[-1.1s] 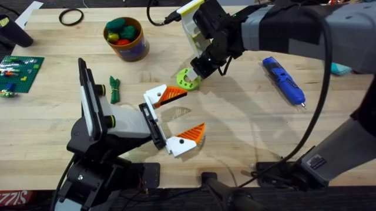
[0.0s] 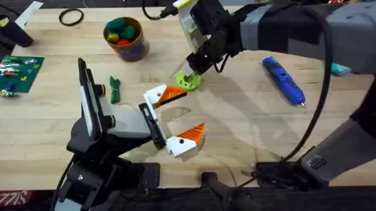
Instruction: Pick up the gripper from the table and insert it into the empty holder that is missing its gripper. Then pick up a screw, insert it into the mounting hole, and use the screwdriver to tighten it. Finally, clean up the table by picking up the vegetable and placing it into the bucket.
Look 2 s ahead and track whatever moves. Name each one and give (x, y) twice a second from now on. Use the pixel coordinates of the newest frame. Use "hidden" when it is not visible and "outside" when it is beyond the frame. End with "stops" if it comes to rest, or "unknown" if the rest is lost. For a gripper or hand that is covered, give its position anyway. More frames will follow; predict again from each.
lime green ring with holes: (189, 80) (187, 79) (185, 78) (183, 74) (183, 73)

